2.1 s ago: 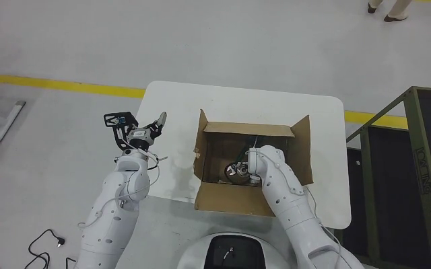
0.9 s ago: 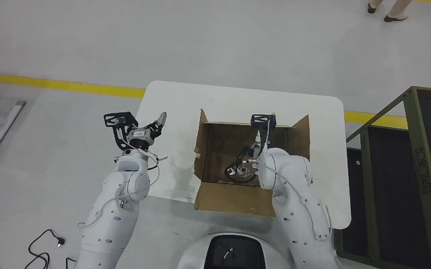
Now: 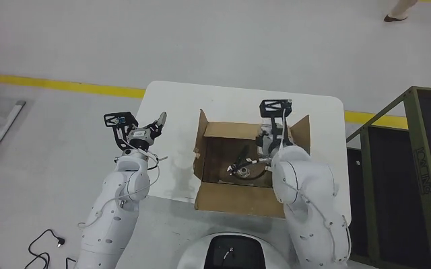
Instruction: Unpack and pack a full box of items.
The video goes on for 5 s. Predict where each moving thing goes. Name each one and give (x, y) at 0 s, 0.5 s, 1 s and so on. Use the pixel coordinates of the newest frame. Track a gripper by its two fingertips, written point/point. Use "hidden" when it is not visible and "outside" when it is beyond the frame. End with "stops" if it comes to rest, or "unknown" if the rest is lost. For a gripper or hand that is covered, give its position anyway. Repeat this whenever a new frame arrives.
clear spray bottle: (266, 139) (273, 136) (295, 137) (332, 146) (351, 155) (355, 177) (348, 197) (329, 207) (317, 206) stops
robot's right gripper: (260, 131)/(268, 130) (270, 125)/(279, 125) (288, 127)/(298, 127) (329, 140)/(340, 141) (344, 152)/(354, 153) (347, 167)/(357, 168) (345, 199)/(354, 201) (326, 209)/(334, 210) (317, 205)/(325, 206) (307, 201)/(335, 205) (336, 176)/(363, 183)

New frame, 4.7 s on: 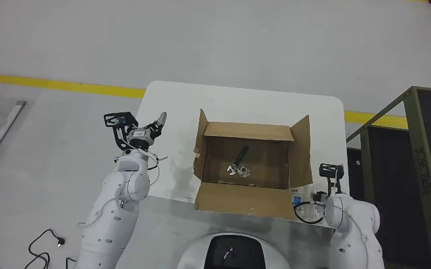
robot's right gripper: (309, 194)/(344, 201) (361, 161)/(366, 162) (306, 141)/(306, 141) (296, 149)/(297, 149) (261, 167)/(261, 167) (255, 166)/(255, 166) (253, 174)/(254, 174) (260, 149)/(261, 149) (261, 136)/(262, 136) (251, 143)/(251, 143) (251, 162)/(251, 162)

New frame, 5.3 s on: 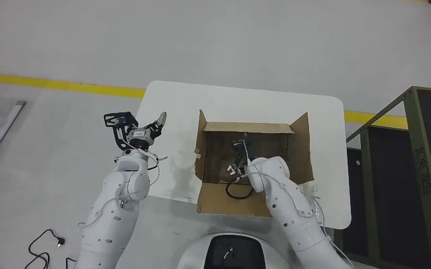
round metal flange: (244, 171) (244, 171) hidden hidden hidden hidden hidden hidden hidden (273, 146) (304, 138)
robot's right gripper: (242, 168)/(254, 163) (239, 170)/(253, 165) (239, 171)/(252, 166) (236, 170)/(252, 165) (235, 171)/(253, 164) (236, 171)/(250, 166) (236, 171)/(250, 166) (241, 169)/(246, 167) (240, 159)/(245, 157) (264, 150)/(271, 148) (301, 138)/(310, 137)

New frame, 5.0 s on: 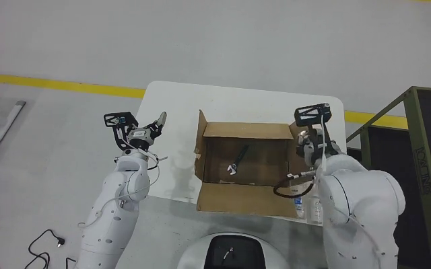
round metal flange: (304, 138) (308, 140) (356, 166) (353, 187) (350, 208) (337, 214) (331, 214) stops
robot's right gripper: (301, 138)/(310, 137) (305, 140)/(314, 139) (355, 165)/(365, 166) (360, 205)/(369, 206) (351, 207)/(359, 208) (337, 212)/(345, 213) (332, 212)/(339, 213) (328, 211)/(336, 212) (328, 205)/(348, 208) (344, 163)/(344, 163) (304, 157)/(304, 157)

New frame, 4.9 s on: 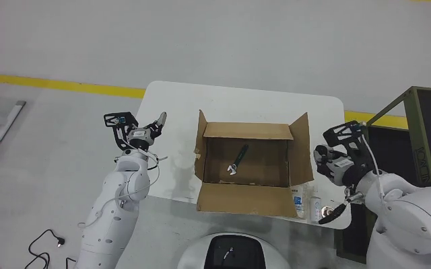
robot's right gripper: (312, 153)/(313, 153) (295, 163)/(296, 162) (266, 154)/(266, 154) (254, 153)/(254, 153) (250, 153)/(251, 153) (243, 160)/(243, 160) (244, 162)/(244, 161) (246, 154)/(247, 154) (252, 150)/(252, 150) (252, 151)/(252, 151) (238, 149)/(249, 156)

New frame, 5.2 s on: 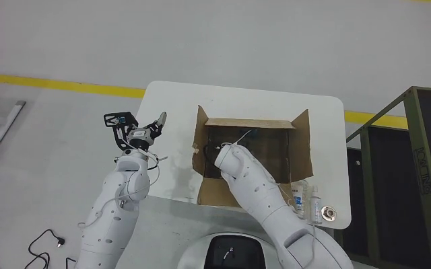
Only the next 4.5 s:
robot's right gripper: (232, 147)/(251, 158) (234, 149)/(248, 158) (235, 150)/(249, 159) (235, 152)/(249, 160) (236, 153)/(248, 162) (239, 156)/(246, 160) (241, 154)/(242, 154) (241, 147)/(241, 147) (242, 149)/(243, 149) (234, 143)/(249, 159)

